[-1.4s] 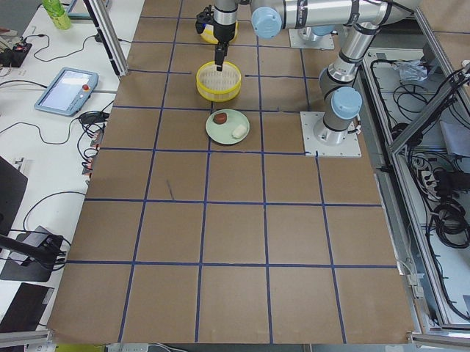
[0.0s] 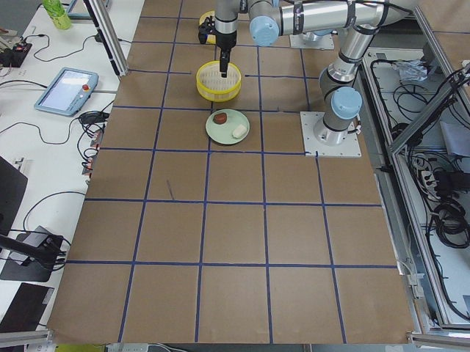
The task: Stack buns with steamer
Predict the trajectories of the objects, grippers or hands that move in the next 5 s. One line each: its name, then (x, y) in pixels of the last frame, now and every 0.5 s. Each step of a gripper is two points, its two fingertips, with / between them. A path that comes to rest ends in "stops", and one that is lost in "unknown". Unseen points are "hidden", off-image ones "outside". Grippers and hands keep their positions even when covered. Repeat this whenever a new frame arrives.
white bun: (239, 131) (239, 131) (239, 131) (239, 131) (239, 131) (230, 119) (222, 106) (219, 79) (214, 79) stops
left gripper: (224, 77)/(224, 70) (227, 93)/(226, 86) (231, 120)/(230, 113) (234, 131)/(233, 124) (235, 135)/(235, 129) (228, 121)/(228, 116) (220, 106)/(220, 102) (217, 78)/(217, 75) (214, 78)/(214, 74) (210, 83)/(211, 78) (206, 92)/(207, 85)

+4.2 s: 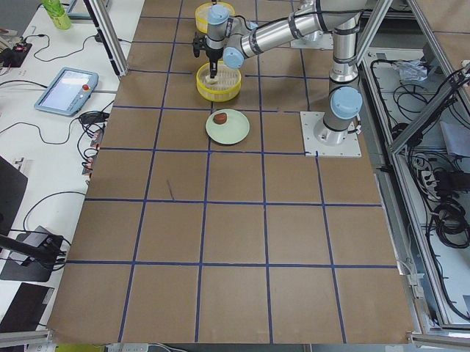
brown bun: (220, 118) (220, 118) (220, 118) (220, 118) (220, 118) (220, 119) (219, 119) (217, 114) (216, 102) (215, 83) (214, 65)
yellow steamer tier: (214, 18) (212, 26) (212, 37) (217, 56) (218, 64) (217, 66) stops
left gripper: (212, 78)/(213, 74) (208, 87)/(209, 81) (207, 102)/(208, 96) (213, 124)/(213, 117) (217, 126)/(217, 120) (217, 123)/(217, 118) (217, 121)/(217, 116) (215, 115)/(215, 111) (215, 102)/(215, 97) (215, 83)/(215, 79) (214, 65)/(214, 61)
right gripper: (214, 6)/(214, 3) (214, 13)/(214, 10) (215, 24)/(215, 21) (221, 43)/(221, 40) (222, 51)/(222, 47) (221, 53)/(221, 49) (221, 55)/(221, 51) (221, 56)/(221, 52) (222, 56)/(222, 51) outside outside

